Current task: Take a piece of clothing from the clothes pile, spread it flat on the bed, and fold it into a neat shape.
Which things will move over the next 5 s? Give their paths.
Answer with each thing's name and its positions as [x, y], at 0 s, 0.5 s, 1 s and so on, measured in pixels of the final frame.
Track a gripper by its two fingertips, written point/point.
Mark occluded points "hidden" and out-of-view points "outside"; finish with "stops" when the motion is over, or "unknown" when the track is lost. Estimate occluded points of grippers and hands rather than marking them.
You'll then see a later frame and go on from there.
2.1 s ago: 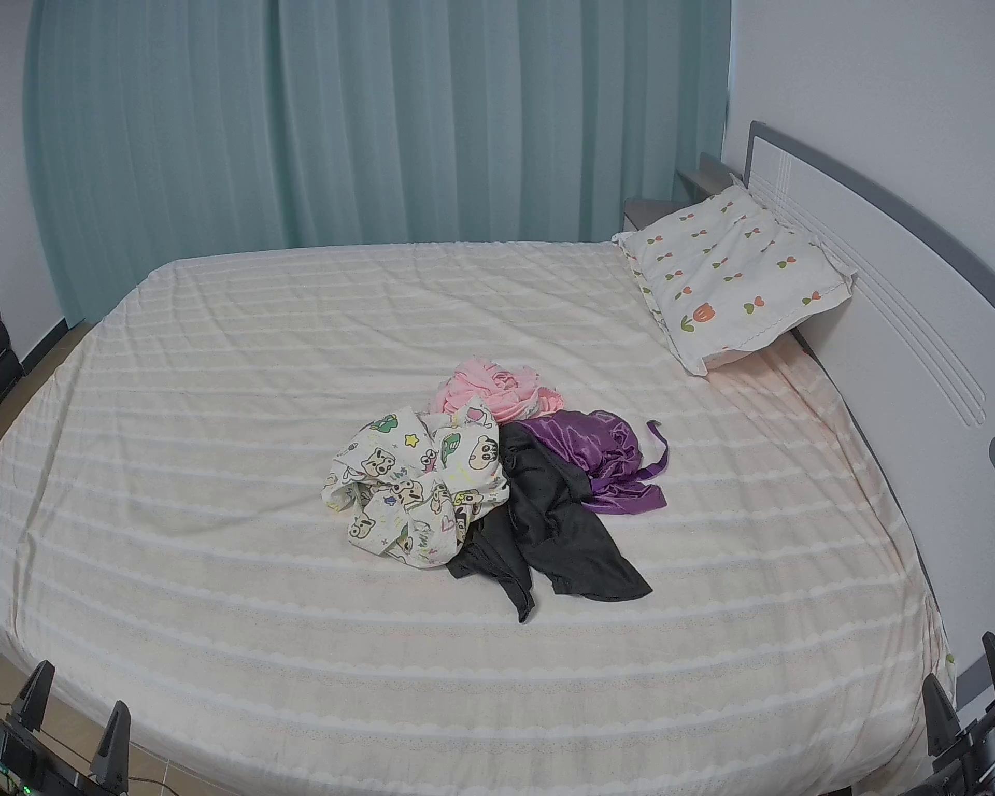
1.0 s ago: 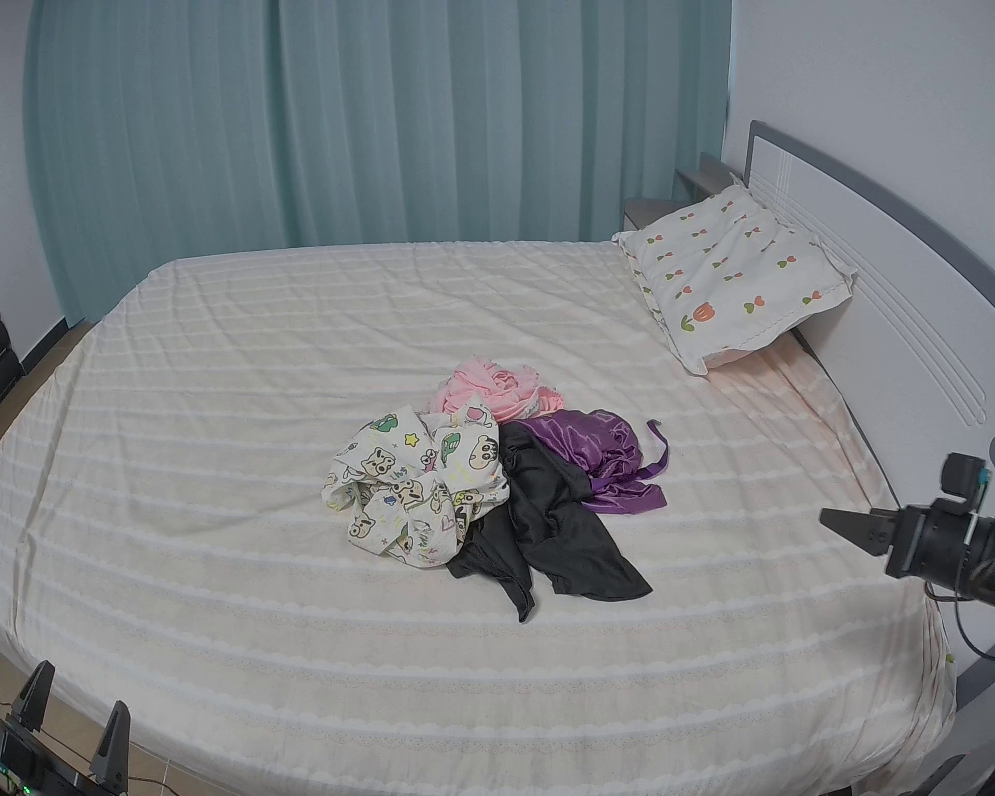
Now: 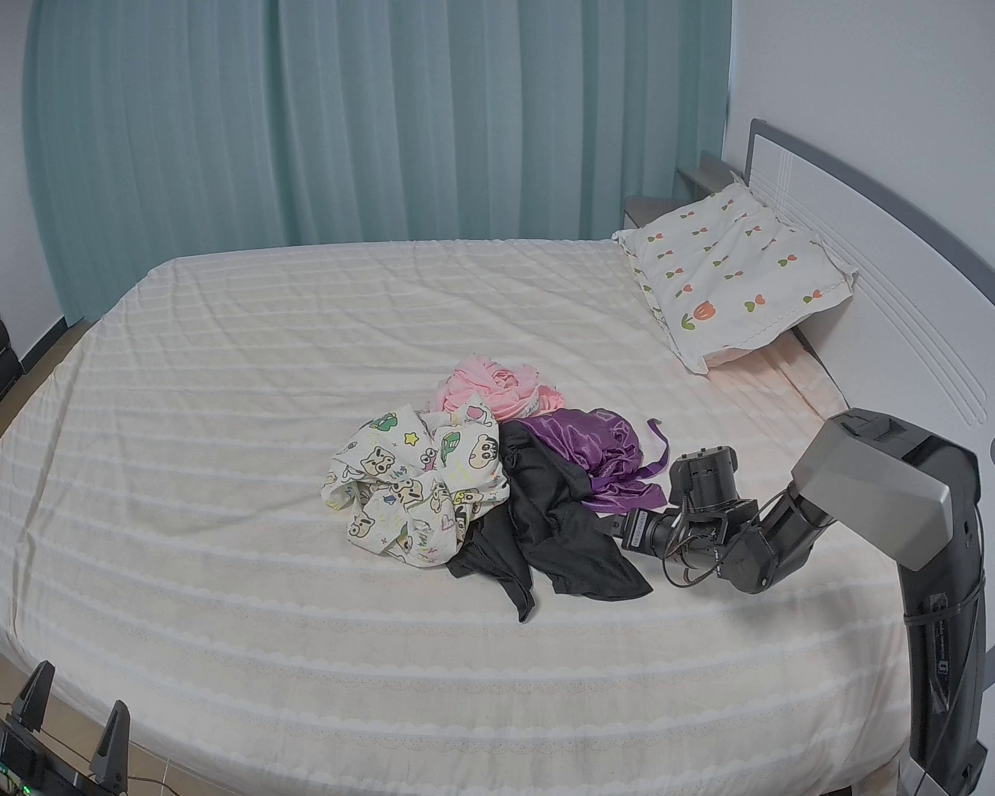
black T-shirt: [546, 527] [546, 527] [543, 527] [547, 527] [547, 529] [547, 529] [547, 530] [547, 531] [544, 529] [536, 503] [524, 463]
robot's left gripper: [50, 664]/[120, 702] [50, 664]/[120, 702] [50, 664]/[120, 702] [37, 639]/[100, 682] [125, 588]/[190, 620] [284, 574]/[363, 572] [433, 560]/[509, 546] [475, 571]/[546, 558] [504, 584]/[509, 582] [487, 517]/[493, 514] [379, 359]/[384, 354]
robot's right gripper: [601, 521]/[657, 537] [573, 539]/[632, 546] [584, 559]/[587, 560] [594, 561]/[597, 563] [594, 565]/[597, 568] [593, 567]/[596, 569] [594, 570]/[597, 572] [596, 572]/[599, 574] [597, 566]/[600, 569] [595, 521]/[597, 523] [676, 304]/[677, 307]

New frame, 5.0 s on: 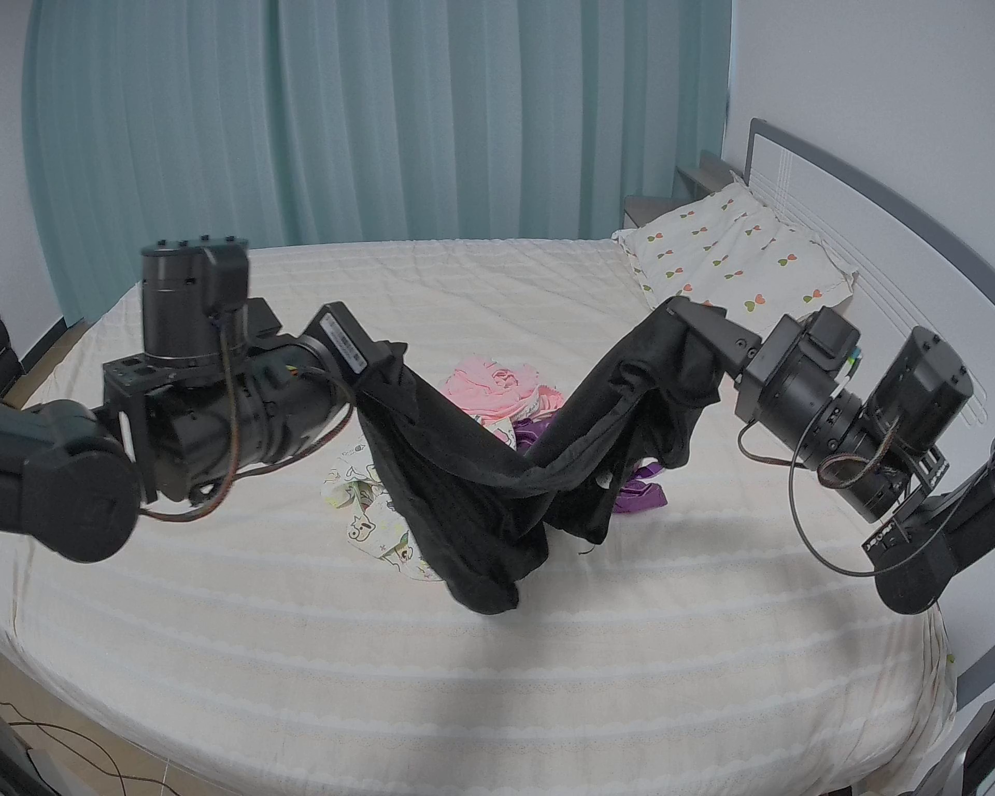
black T-shirt: [524, 463] [512, 483] [499, 504] [494, 507] [482, 512] [482, 516] [485, 519] [490, 521] [491, 524] [494, 529] [507, 515]
robot's left gripper: [379, 359]/[384, 354] [320, 395]/[323, 390] [317, 448]/[321, 443] [310, 451]/[313, 446] [283, 425]/[286, 420] [273, 419]/[276, 414] [267, 415]/[270, 409] [263, 413]/[266, 408] [264, 415]/[267, 410] [266, 422]/[269, 416] [261, 443]/[264, 437]
robot's right gripper: [676, 304]/[677, 307] [687, 333]/[687, 336] [676, 385]/[676, 389] [673, 392]/[673, 396] [674, 388]/[675, 391] [670, 388]/[670, 391] [667, 389]/[667, 392] [669, 389]/[669, 392] [672, 388]/[672, 391] [671, 391]/[672, 394] [692, 431]/[691, 433]

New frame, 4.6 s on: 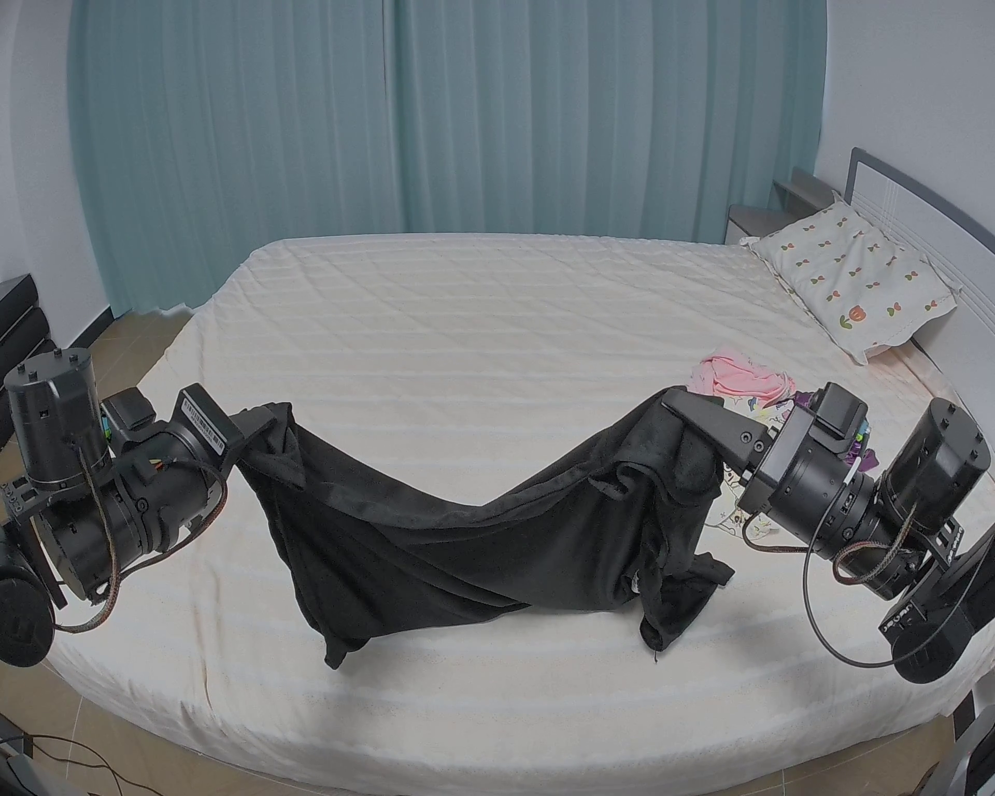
black T-shirt: [494, 530] [511, 512] [527, 493] [520, 497] [496, 519] [496, 533] [494, 567] [491, 601] [490, 623] stops
robot's left gripper: [266, 422]/[269, 417] [256, 444]/[259, 439] [212, 431]/[214, 425] [199, 381]/[201, 374] [249, 403]/[252, 397] [289, 411]/[292, 406] [319, 446]/[322, 442] [303, 482]/[342, 429] [286, 487]/[322, 435] [303, 489]/[339, 439] [323, 508]/[367, 466]
robot's right gripper: [672, 395]/[672, 398] [707, 425]/[706, 427] [816, 350]/[812, 354] [795, 114]/[793, 121] [661, 226]/[662, 231] [634, 279]/[636, 283] [619, 346]/[621, 349] [615, 372]/[655, 412] [626, 421]/[669, 456] [651, 470]/[695, 508] [672, 499]/[710, 547]

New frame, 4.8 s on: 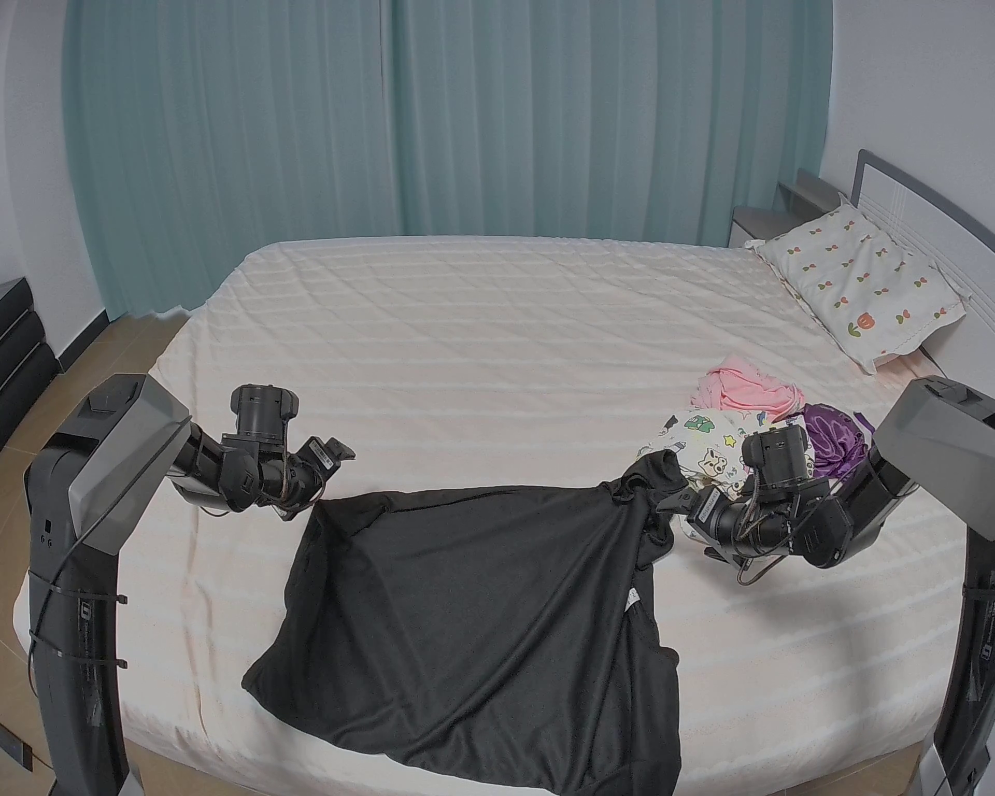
black T-shirt: [490, 625] [490, 624] [490, 624] [485, 622] [476, 619] [471, 620] [471, 620] [471, 620] [471, 620] [471, 636] [473, 637]
robot's left gripper: [310, 502]/[352, 457] [351, 526]/[400, 487] [353, 516]/[395, 484] [350, 479]/[353, 477] [311, 453]/[313, 450] [275, 474]/[307, 440] [271, 488]/[306, 440] [285, 537]/[313, 480] [286, 542]/[309, 480] stops
robot's right gripper: [663, 506]/[707, 547] [681, 509]/[715, 561] [682, 507]/[713, 559] [680, 510]/[712, 562] [666, 486]/[696, 536] [640, 476]/[674, 523] [607, 466]/[651, 504] [567, 461]/[614, 499] [556, 462]/[601, 501] [557, 464]/[602, 502] [559, 400]/[595, 444]

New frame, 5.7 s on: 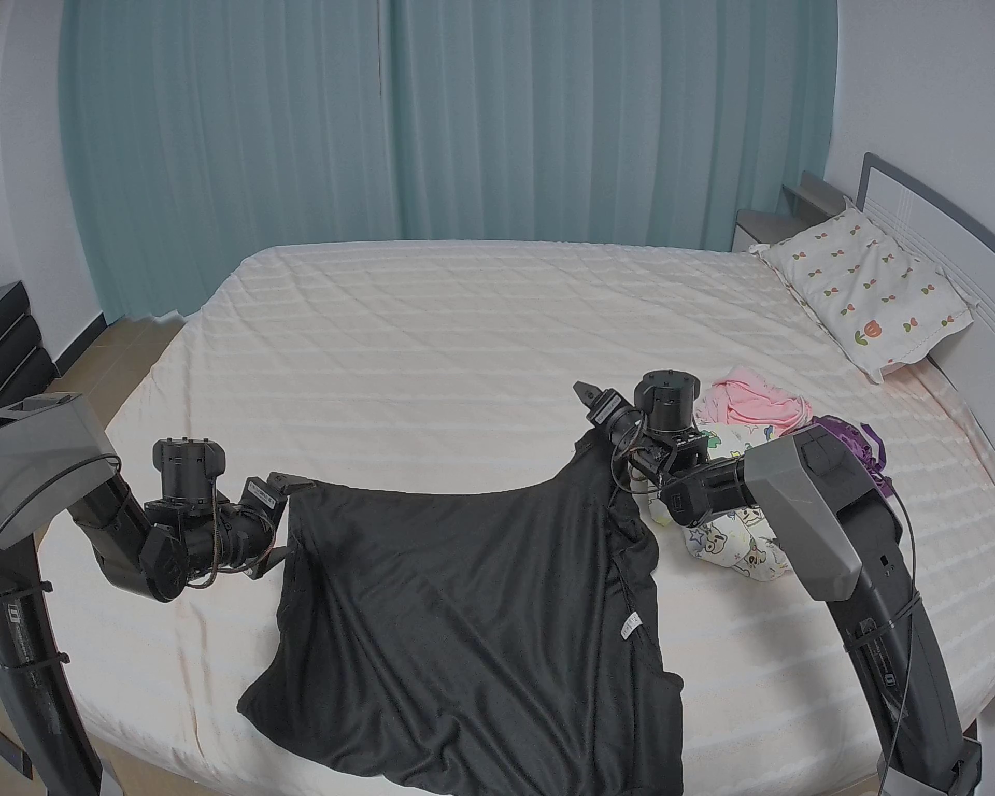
black T-shirt: [476, 637] [476, 637] [476, 637] [477, 637] [482, 636] [486, 635] [488, 634] [488, 627] [490, 594] [492, 580] [492, 573]
robot's left gripper: [288, 548]/[310, 485] [288, 548]/[310, 486] [288, 548]/[310, 486] [288, 548]/[309, 486] [287, 548]/[309, 486] [286, 551]/[308, 488] [285, 552]/[306, 490] [287, 555]/[310, 492] [274, 621]/[312, 570] [251, 630]/[296, 589] [254, 632]/[283, 614]
robot's right gripper: [581, 386]/[621, 424] [568, 425]/[619, 448] [594, 454]/[645, 477] [609, 499]/[659, 524] [656, 512]/[658, 513] [690, 509]/[692, 510] [696, 504]/[715, 518] [691, 506]/[731, 543] [701, 547]/[740, 585] [691, 576]/[730, 613] [690, 579]/[729, 616]

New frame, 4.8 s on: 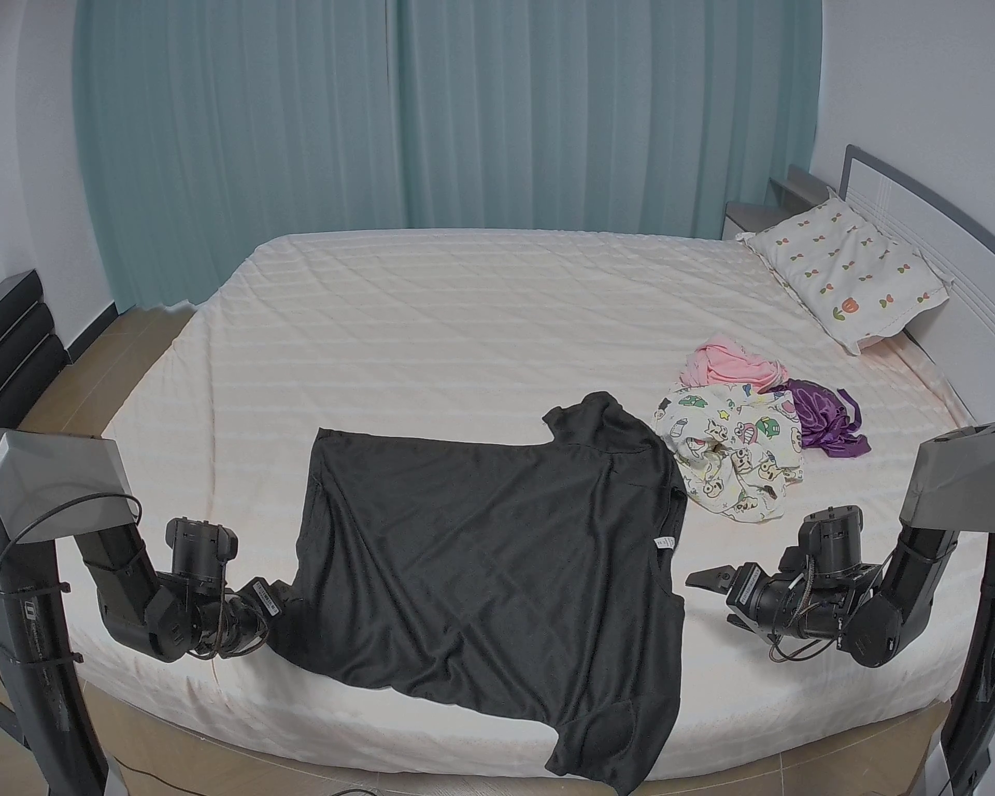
robot's left gripper: [250, 634]/[297, 596] [255, 652]/[258, 651] [233, 669]/[236, 668] [203, 683]/[253, 670] [216, 664]/[270, 636] [228, 653]/[277, 618] stops
robot's right gripper: [690, 578]/[730, 615] [690, 581]/[730, 618] [690, 585]/[730, 621] [681, 601]/[724, 633] [653, 577]/[701, 606] [667, 600]/[679, 604] [690, 606]/[703, 611] [676, 533]/[722, 564] [687, 530]/[706, 544] [704, 533]/[706, 535] [723, 517]/[726, 518]

